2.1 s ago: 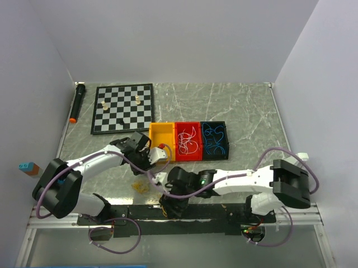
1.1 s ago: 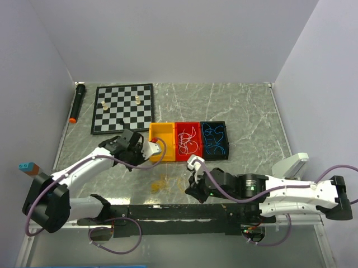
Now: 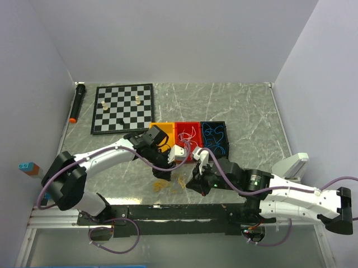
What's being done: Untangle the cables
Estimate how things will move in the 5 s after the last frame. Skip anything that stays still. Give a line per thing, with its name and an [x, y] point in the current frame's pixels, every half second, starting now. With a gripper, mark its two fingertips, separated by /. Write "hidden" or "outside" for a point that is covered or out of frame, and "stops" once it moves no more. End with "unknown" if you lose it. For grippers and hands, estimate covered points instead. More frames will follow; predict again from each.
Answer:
thin yellow cable: [175, 184] [176, 181] [172, 177] [170, 177] [168, 174] [170, 165] [176, 152] [176, 152] [177, 149] [176, 153] [171, 160]
tangled yellow cable bundle: [161, 185] [161, 183] [152, 177] [149, 176] [147, 173] [150, 166] [156, 160] stops
robot's left gripper: [171, 174]/[171, 180] [173, 179]/[173, 179] [161, 171]/[161, 171] [154, 173]/[154, 173] [151, 171]/[151, 171] [156, 163]/[156, 163] [160, 153]/[160, 153] stops
robot's right gripper: [186, 185]/[186, 185] [186, 184]/[186, 184] [192, 175]/[192, 174] [198, 170]/[198, 170] [195, 165]/[201, 162] [180, 178]/[187, 169] [183, 174]/[189, 165] [182, 160]/[188, 152] [182, 150]/[182, 150] [192, 147]/[192, 147] [182, 154]/[187, 148]

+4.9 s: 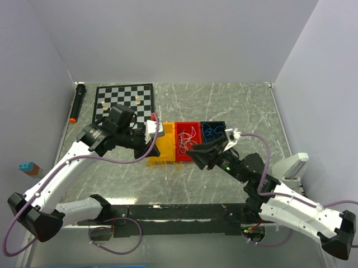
thin yellow cable: [169, 164] [177, 148] [176, 142] [176, 139] [180, 134] [184, 130] [194, 129] [206, 129] [180, 149] [166, 159] [164, 161]
tangled yellow cable bundle: [155, 162] [158, 153] [158, 149] [157, 147] [153, 145] [148, 142] [145, 147] [142, 154] [143, 156] [147, 160] [146, 164]
robot's left gripper: [160, 155]/[160, 155] [163, 143]/[163, 143] [164, 138]/[164, 138] [165, 137]/[165, 137] [164, 139]/[164, 139] [156, 132]/[156, 132] [150, 133]/[150, 133] [147, 144]/[147, 144] [148, 145]/[148, 145] [150, 148]/[150, 148] [150, 155]/[150, 155]
robot's right gripper: [185, 151]/[190, 146] [192, 149]/[198, 143] [175, 158]/[183, 149] [166, 146]/[174, 140] [170, 138]/[170, 138] [209, 140]/[209, 140] [244, 128]/[244, 128] [277, 115]/[277, 115] [199, 136]/[209, 127] [169, 159]/[175, 142] [154, 157]/[159, 141]

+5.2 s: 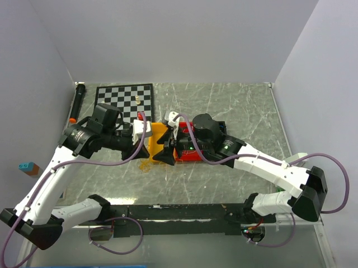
thin yellow cable: [164, 162] [166, 159] [171, 156] [171, 157] [176, 154] [179, 133] [181, 112] [159, 101] [155, 103] [145, 95] [151, 111]
tangled yellow cable bundle: [145, 165] [148, 164] [155, 162] [157, 161] [156, 161] [151, 166] [147, 172] stops
robot's left gripper: [150, 156]/[150, 156] [149, 150]/[149, 154] [148, 153]/[149, 163] [151, 157]/[151, 157] [150, 157]/[150, 157] [141, 165]/[141, 165] [139, 166]/[139, 166] [139, 170]/[139, 170] stops
robot's right gripper: [153, 157]/[156, 143] [157, 149]/[157, 149] [162, 141]/[162, 141] [163, 142]/[163, 142] [175, 138]/[175, 138] [214, 112]/[214, 112] [198, 85]/[198, 85] [167, 80]/[167, 80] [160, 89]/[160, 89] [152, 80]/[152, 80] [155, 99]/[155, 99]

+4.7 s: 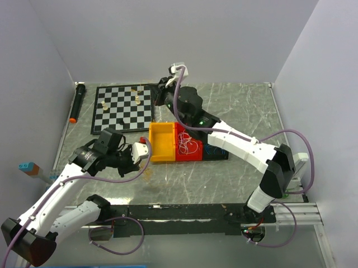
thin yellow cable: [145, 100] [157, 120] [163, 125] [158, 126] [153, 127] [148, 128] stops
tangled yellow cable bundle: [147, 174] [147, 173] [146, 172] [146, 171] [146, 171] [146, 171] [146, 171] [146, 171] [146, 171] [145, 174] [147, 183]
robot's left gripper: [139, 169]/[139, 169] [139, 169]/[139, 169] [139, 168]/[139, 168] [139, 167]/[139, 167] [139, 167]/[139, 167] [139, 167]/[139, 167] [139, 168]/[139, 168] [139, 168]/[139, 168] [139, 168]/[139, 168] [138, 169]/[138, 169] [133, 168]/[136, 180]
robot's right gripper: [150, 84]/[150, 84] [162, 111]/[162, 111] [175, 115]/[175, 115] [165, 116]/[165, 116] [158, 127]/[158, 127] [159, 131]/[159, 131] [158, 132]/[162, 133] [153, 122]/[164, 123] [154, 120]/[165, 120] [139, 112]/[152, 111] [148, 124]/[160, 121]

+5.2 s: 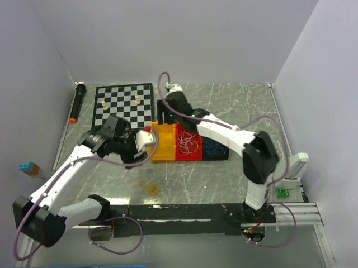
thin yellow cable: [147, 130] [147, 130] [147, 130] [147, 130] [149, 130] [159, 133] [161, 133] stops
robot's left gripper: [138, 150]/[142, 164] [129, 139]/[134, 150] [127, 136]/[132, 143] [131, 143]/[132, 144] [136, 131]/[136, 131] [154, 130]/[154, 130] [162, 126]/[162, 126] [160, 135]/[160, 135] [161, 135]/[165, 140] [162, 130]/[167, 136] [146, 108]/[157, 115]
robot's right gripper: [157, 118]/[170, 115] [179, 116]/[191, 115] [179, 114]/[191, 113] [180, 114]/[190, 113] [180, 115]/[190, 113] [182, 118]/[193, 117] [185, 119]/[195, 119] stops

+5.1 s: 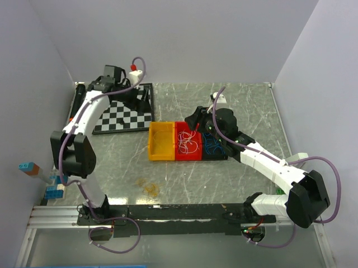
robot's left gripper: [142, 106]/[153, 112] [159, 119]/[167, 123] [157, 114]/[164, 118] [162, 117]/[164, 118] [160, 115]/[160, 115] [165, 124]/[165, 125] [162, 134]/[162, 134] [159, 126]/[168, 133] [146, 104]/[160, 115] [137, 149]/[143, 165] [137, 164]/[139, 174]
robot's right gripper: [186, 119]/[196, 118] [186, 118]/[196, 118] [187, 117]/[197, 117] [188, 116]/[197, 116] [187, 117]/[196, 117] [187, 117]/[196, 117] [187, 117]/[196, 117] [187, 119]/[196, 119] [184, 121]/[193, 120] [160, 174]/[167, 167] [160, 185]/[166, 179]

